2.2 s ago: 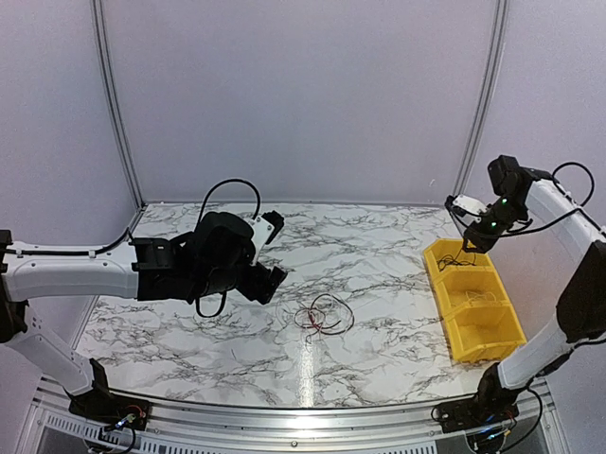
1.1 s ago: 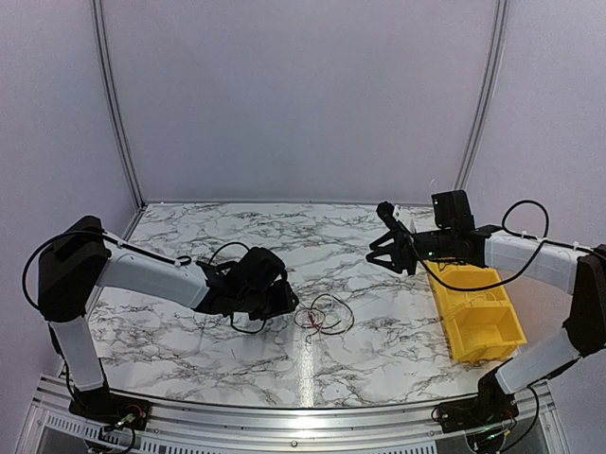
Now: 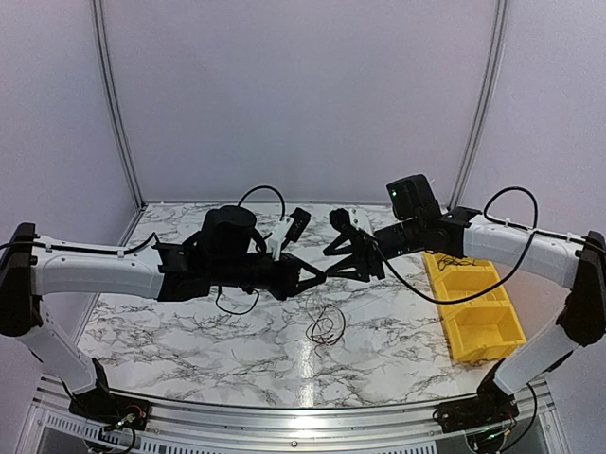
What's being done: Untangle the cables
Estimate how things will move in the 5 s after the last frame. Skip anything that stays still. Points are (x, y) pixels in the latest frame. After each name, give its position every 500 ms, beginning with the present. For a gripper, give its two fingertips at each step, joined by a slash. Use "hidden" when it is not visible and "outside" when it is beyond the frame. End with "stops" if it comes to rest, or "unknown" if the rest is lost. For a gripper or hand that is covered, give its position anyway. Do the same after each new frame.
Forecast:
white cable: (316, 299) (316, 298) (316, 296) (331, 218) (353, 179) (387, 232) (449, 267) (471, 292) stops
robot's left gripper: (324, 278)/(325, 278) (313, 274)/(322, 278) (305, 288)/(313, 290) (309, 301)/(315, 302) (277, 287)/(292, 288) (271, 209)/(294, 212) (266, 256)/(285, 258) (267, 257)/(286, 258) (266, 258)/(286, 259) (266, 258)/(286, 259) (279, 260)/(298, 261)
robot's right gripper: (327, 273)/(325, 253) (327, 276)/(327, 276) (327, 265)/(327, 265) (339, 141)/(339, 141) (348, 161)/(348, 161) (402, 197)/(402, 197) (472, 234)/(472, 234) (483, 275)/(483, 275) (487, 269)/(488, 268) (480, 270)/(487, 261) (432, 244)/(439, 233)

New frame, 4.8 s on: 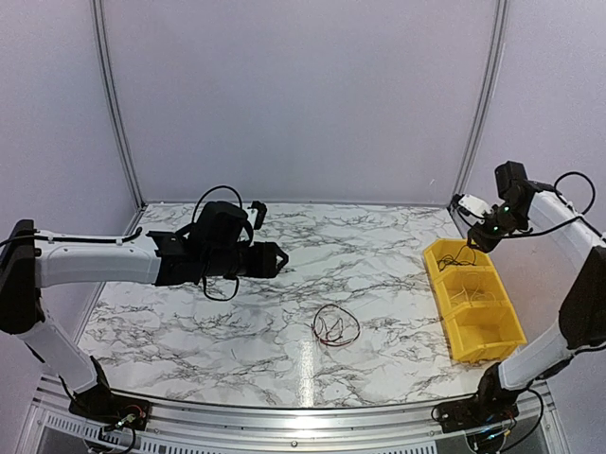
white cable: (335, 323) (335, 323) (335, 323) (335, 323) (336, 322) (338, 319) (335, 285) (360, 195) (343, 230) (337, 237) (345, 233)
dark red looped cable: (336, 325) (336, 325) (336, 325) (336, 325) (337, 324) (341, 319) (336, 313) (333, 312) (329, 316) stops
thin red cable: (329, 330) (329, 330) (329, 330) (329, 330) (329, 330) (329, 330) (331, 324) (320, 326) (279, 339) (253, 320) (254, 323)
robot's left gripper: (267, 258)/(287, 259) (299, 284)/(316, 287) (294, 299)/(315, 303) (288, 298)/(312, 302) (295, 307)/(318, 312) (327, 303)/(349, 306) (329, 306)/(347, 306) (316, 312)/(333, 311) (281, 302)/(303, 305) (247, 275)/(274, 282) (260, 252)/(289, 263)
robot's right gripper: (468, 245)/(476, 236) (377, 258)/(381, 248) (358, 303)/(359, 289) (347, 331)/(346, 321) (346, 323)/(346, 323) (342, 308)/(342, 308) (337, 244)/(337, 244) (377, 151)/(377, 151) (353, 201)/(353, 201) (348, 208)/(348, 208) (355, 201)/(355, 201)

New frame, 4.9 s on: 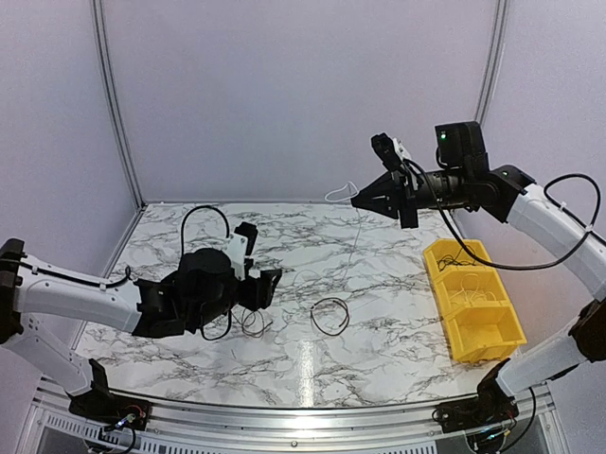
white cable: (341, 235) (378, 220) (439, 231) (468, 238) (488, 240) (472, 280) (468, 290) (466, 292) (466, 288) stops
robot's left gripper: (253, 263)/(281, 273) (272, 214)/(308, 227) (257, 252)/(293, 270) (253, 244)/(291, 261) (253, 245)/(291, 262) (255, 246)/(292, 264) (255, 246)/(292, 264) (255, 246)/(292, 265) (255, 246)/(293, 265) (271, 252)/(295, 265) (286, 305)/(307, 301)
robot's right gripper: (353, 201)/(353, 201) (382, 196)/(382, 196) (443, 210)/(443, 210) (490, 221)/(490, 221) (508, 188)/(508, 188) (495, 246)/(495, 246) (474, 285)/(474, 285) (470, 291)/(470, 291) (471, 281)/(476, 271) (415, 274)/(417, 265) (371, 291)/(373, 283)

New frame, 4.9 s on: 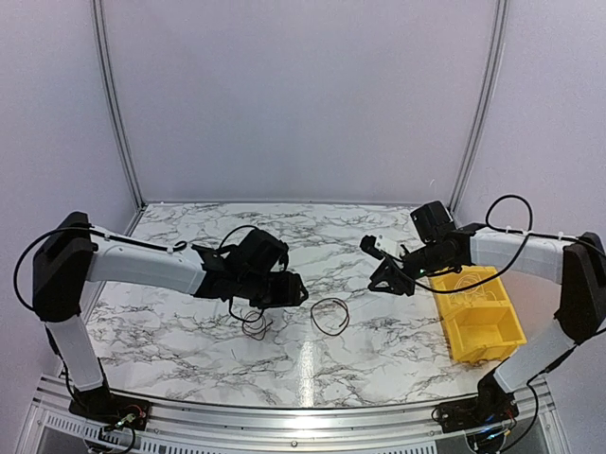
dark red looped cable: (329, 317) (334, 317) (340, 311) (349, 296) (380, 266) (437, 276) (475, 307) (480, 329) stops
robot's left gripper: (285, 298)/(307, 295) (303, 319)/(318, 314) (323, 312)/(324, 312) (335, 291)/(335, 290) (324, 290)/(338, 292) (291, 267)/(310, 277) (281, 272)/(301, 284) (279, 263)/(299, 277) (263, 259)/(284, 272) (212, 298)/(233, 303) (229, 313)/(245, 315)
robot's right gripper: (370, 288)/(372, 280) (371, 286)/(374, 277) (368, 289)/(371, 277) (362, 296)/(365, 284) (393, 252)/(393, 252) (454, 242)/(455, 241) (495, 303)/(495, 302) (496, 313)/(498, 293) (447, 295)/(450, 278) (366, 290)/(368, 276) (355, 300)/(357, 287)

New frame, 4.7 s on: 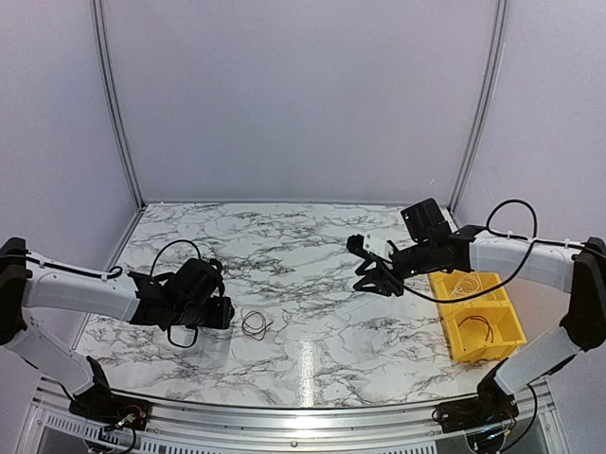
thin red cable: (255, 324) (264, 319) (275, 299) (275, 277) (274, 270) (272, 270) (270, 272) (263, 303) (256, 327) (250, 327) (245, 327)
robot's left gripper: (214, 310)/(234, 313) (244, 310)/(249, 311) (264, 271)/(265, 271) (257, 244)/(257, 244) (254, 236)/(255, 236) (256, 229)/(256, 229) (254, 231)/(254, 231) (239, 295)/(239, 295) (233, 310)/(233, 310) (226, 319)/(226, 319) (221, 321)/(222, 321)
robot's right gripper: (355, 288)/(357, 274) (355, 302)/(357, 289) (342, 297)/(344, 280) (310, 308)/(308, 288) (295, 304)/(293, 285) (285, 300)/(283, 282) (284, 300)/(282, 287) (309, 282)/(310, 263) (293, 339)/(291, 321) (269, 329)/(267, 311) (268, 332)/(268, 332)

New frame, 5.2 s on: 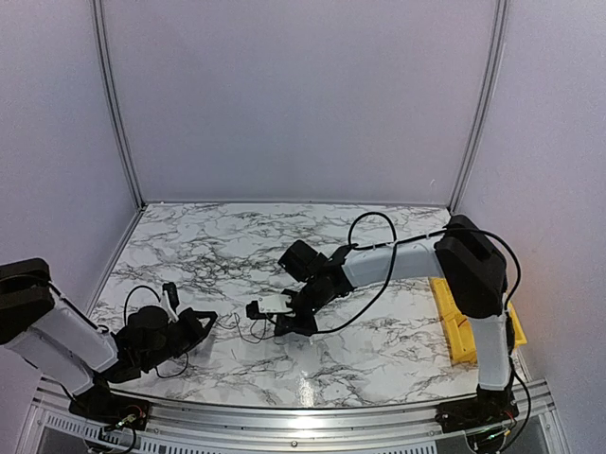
thin red cable: (244, 328) (251, 313) (249, 301) (245, 290) (226, 303) (215, 318) (222, 321) (239, 318) (298, 265) (380, 248) (438, 288)
robot's left gripper: (215, 314)/(215, 314) (188, 298)/(188, 298) (160, 261)/(160, 261) (146, 241)/(146, 241) (177, 270)/(177, 270) (197, 301)/(197, 301) (206, 299)/(206, 299) (213, 295)/(217, 293) (201, 253)/(223, 248) (241, 236)/(266, 238) (253, 243)/(278, 246)
robot's right gripper: (281, 334)/(281, 334) (335, 325)/(335, 325) (339, 321)/(339, 321) (343, 315)/(343, 315) (353, 317)/(355, 306) (292, 319)/(292, 302) (240, 338)/(236, 313) (237, 304)/(237, 304) (299, 229)/(299, 229) (388, 223)/(388, 223) (458, 249)/(458, 248)

